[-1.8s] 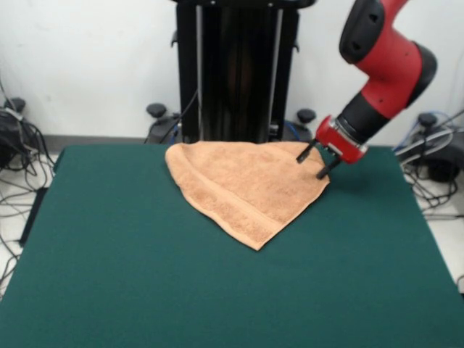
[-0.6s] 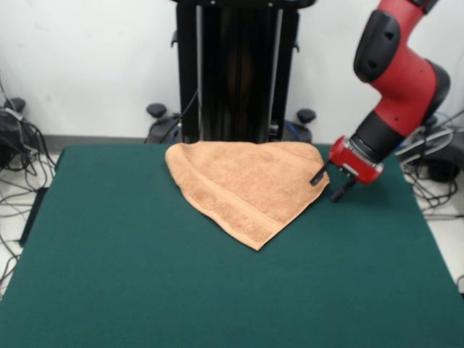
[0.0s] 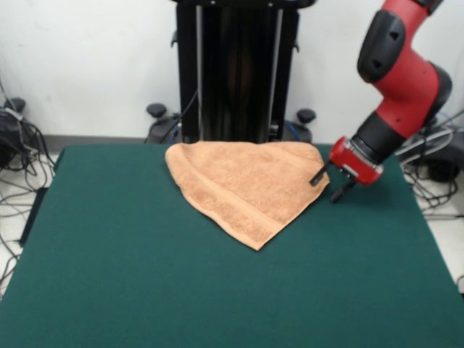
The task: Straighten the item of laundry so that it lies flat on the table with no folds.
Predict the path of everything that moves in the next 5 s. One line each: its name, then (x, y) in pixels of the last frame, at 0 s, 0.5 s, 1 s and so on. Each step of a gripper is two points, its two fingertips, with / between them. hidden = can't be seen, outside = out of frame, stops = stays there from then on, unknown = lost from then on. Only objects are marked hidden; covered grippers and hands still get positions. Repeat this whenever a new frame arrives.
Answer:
gripper: (330, 200)/(315, 188) (329, 200)/(313, 189) (329, 200)/(314, 188) (329, 199)/(314, 188) (327, 197)/(312, 185) (322, 191)/(307, 179) (321, 191)/(306, 179) (319, 191)/(304, 179) (319, 191)/(304, 179) (320, 191)/(305, 179) (324, 190)/(309, 178)

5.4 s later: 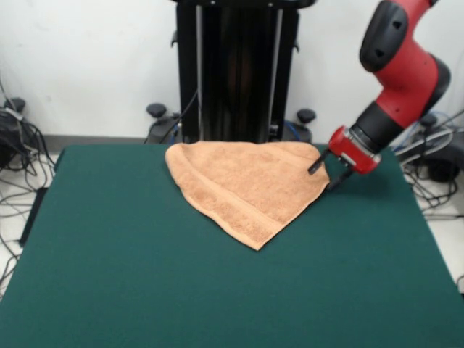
gripper: (327, 188)/(312, 176) (322, 189)/(308, 177) (322, 189)/(308, 177) (322, 189)/(308, 177) (319, 191)/(305, 179) (306, 185)/(306, 185) (307, 186)/(307, 186) (311, 189)/(311, 189) (305, 192)/(305, 192) (301, 197)/(301, 197) (307, 201)/(307, 201)

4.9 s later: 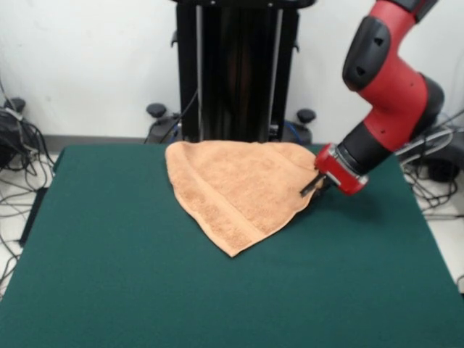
peach towel: (241, 187) (243, 189) (243, 190) (242, 191) (239, 195) (237, 198) (238, 202) (239, 206) (242, 210) stops
gripper: (305, 199)/(305, 199) (308, 207)/(308, 207) (308, 212)/(308, 212) (307, 215)/(307, 215) (299, 224)/(299, 224) (292, 231)/(292, 231) (290, 234)/(290, 234) (290, 239)/(290, 239) (294, 245)/(294, 245) stops

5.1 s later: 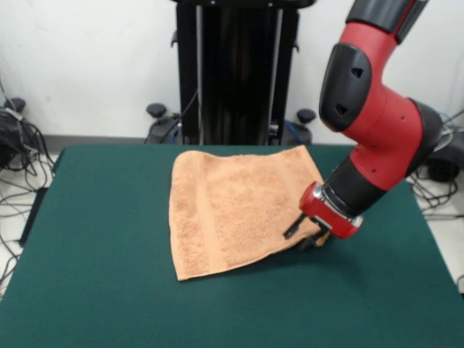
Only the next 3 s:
gripper: (296, 247)/(292, 244) (303, 252)/(285, 239) (311, 244)/(292, 231) (334, 193)/(312, 178) (336, 162)/(312, 148) (313, 157)/(290, 143) (317, 155)/(294, 143)

